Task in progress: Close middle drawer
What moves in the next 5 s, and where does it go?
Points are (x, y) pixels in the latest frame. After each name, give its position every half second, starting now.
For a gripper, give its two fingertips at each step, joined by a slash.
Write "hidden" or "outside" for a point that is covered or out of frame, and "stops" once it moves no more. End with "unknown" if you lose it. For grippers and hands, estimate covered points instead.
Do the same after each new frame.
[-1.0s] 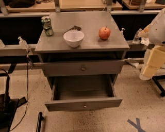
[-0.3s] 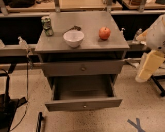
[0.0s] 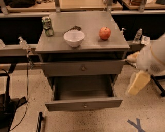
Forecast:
robot gripper: (127, 58)/(128, 94) (121, 75)/(120, 105) (115, 84)/(114, 112) (111, 89)/(111, 116) (106, 95)/(107, 121) (104, 97)/(105, 123) (102, 99)/(103, 125) (97, 106)/(97, 121) (95, 113)/(95, 116) (96, 109)/(96, 111) (97, 105)/(97, 107)

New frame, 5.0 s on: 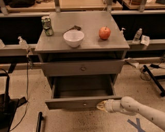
gray wooden drawer with knob: (84, 91) (83, 88) (83, 85) (83, 85) (83, 84) (83, 84) (83, 83) (83, 81) stops
robot gripper: (97, 105)/(97, 107) (96, 101)/(96, 103) (95, 99)/(95, 101) (95, 98)/(95, 100) (94, 96)/(94, 98) (94, 95)/(94, 96) (94, 93)/(94, 95) (93, 91)/(93, 93) (93, 90)/(93, 92) stops

